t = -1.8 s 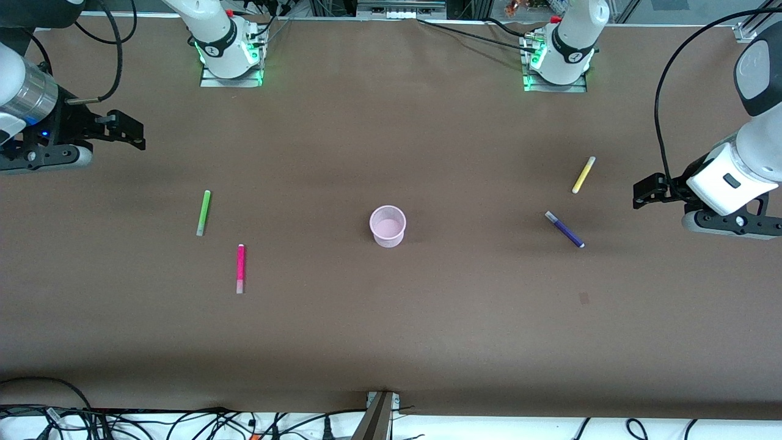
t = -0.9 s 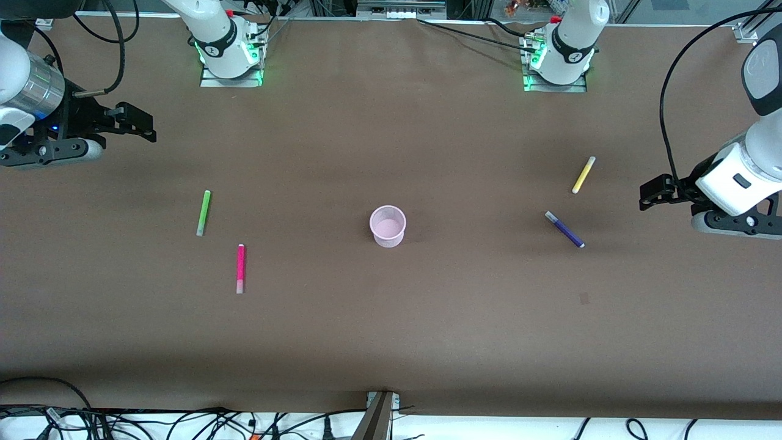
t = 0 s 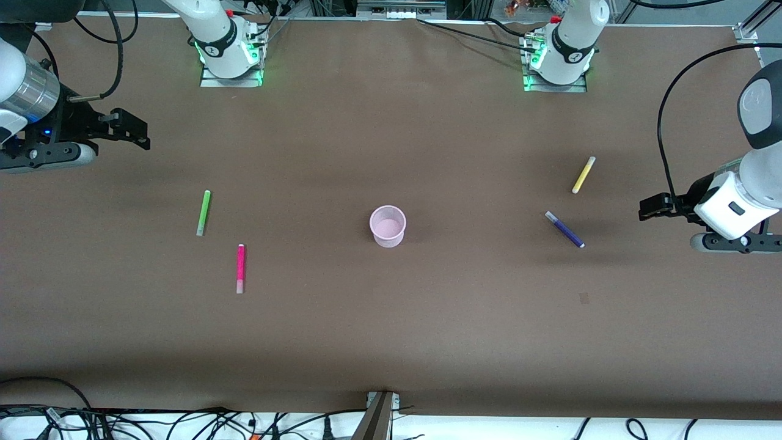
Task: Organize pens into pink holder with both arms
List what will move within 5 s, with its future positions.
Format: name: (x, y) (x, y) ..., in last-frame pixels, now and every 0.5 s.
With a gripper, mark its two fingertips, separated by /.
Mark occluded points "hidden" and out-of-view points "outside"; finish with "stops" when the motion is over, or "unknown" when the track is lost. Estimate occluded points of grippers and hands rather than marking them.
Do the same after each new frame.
purple pen: (565, 230) (565, 230) (565, 230) (565, 230) (565, 230) (565, 230) (565, 230) (564, 233) (533, 235) (467, 226) (426, 225)
robot's left gripper: (642, 216)/(686, 217) (612, 235)/(648, 222) (584, 258)/(608, 235) (558, 247)/(577, 223) (555, 239)/(569, 222) (556, 235)/(568, 221) (558, 233)/(568, 222) (564, 237)/(568, 233) (533, 242)/(537, 236) (457, 225)/(461, 220) (419, 231)/(423, 226)
robot's right gripper: (99, 151)/(147, 146) (92, 163)/(140, 158) (94, 162)/(143, 157) (96, 160)/(144, 157) (96, 159)/(144, 157) (95, 159)/(144, 157) (97, 160)/(145, 158) (101, 164)/(148, 162) (115, 174)/(159, 171) (132, 181)/(175, 178) (169, 201)/(208, 199)

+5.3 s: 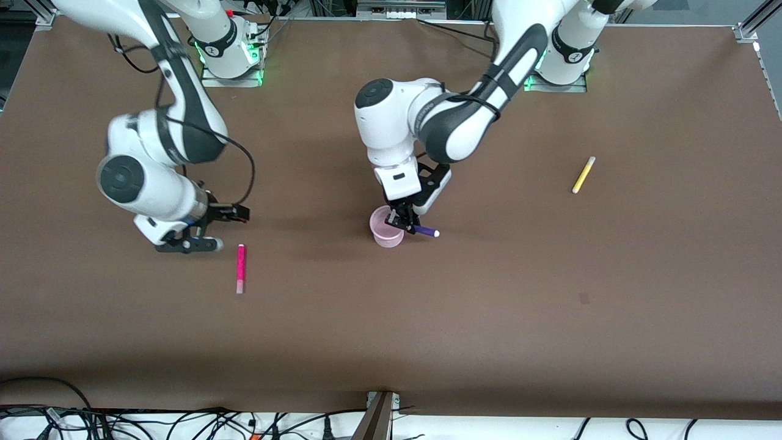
purple pen: (413, 227) (397, 218) (394, 221) (391, 225) stops
pink pen: (241, 269) (241, 269) (241, 269) (241, 269) (241, 269) (239, 268) (263, 247) (323, 208) (369, 190) (391, 189) (398, 198)
robot's left gripper: (410, 231)/(414, 226) (398, 222)/(402, 218) (397, 228)/(406, 217) (395, 237)/(418, 212) (467, 230)/(497, 201) (570, 213)/(614, 195) (652, 203)/(701, 200) (659, 202)/(706, 206) (646, 202)/(690, 207) stops
robot's right gripper: (208, 220)/(243, 220) (228, 242)/(260, 242) (224, 249)/(251, 249) (224, 253)/(246, 253) (230, 253)/(244, 253) (236, 252)/(242, 252) (262, 229)/(268, 230) (325, 189)/(331, 191) (379, 167)/(384, 171) (399, 170)/(404, 173) (405, 180)/(410, 183)

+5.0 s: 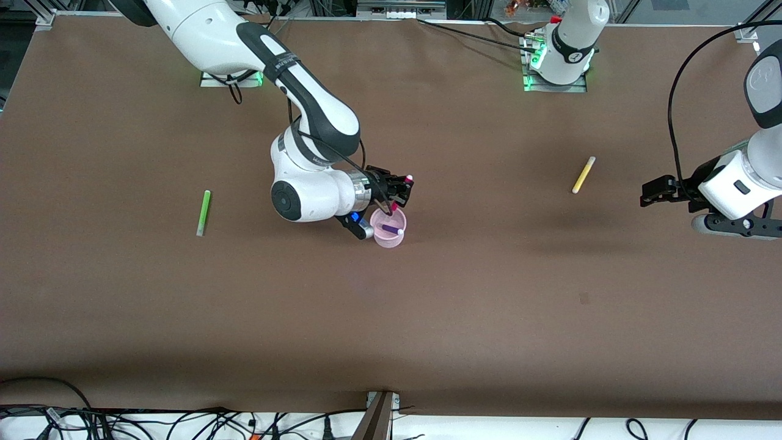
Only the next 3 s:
pink pen: (398, 199) (397, 206) (393, 212) (389, 217) stops
robot's right gripper: (405, 180)/(410, 184) (404, 187)/(409, 190) (395, 188)/(412, 199) (370, 202)/(396, 219) (270, 212)/(299, 229) (184, 183)/(221, 191) (138, 142)/(181, 144)

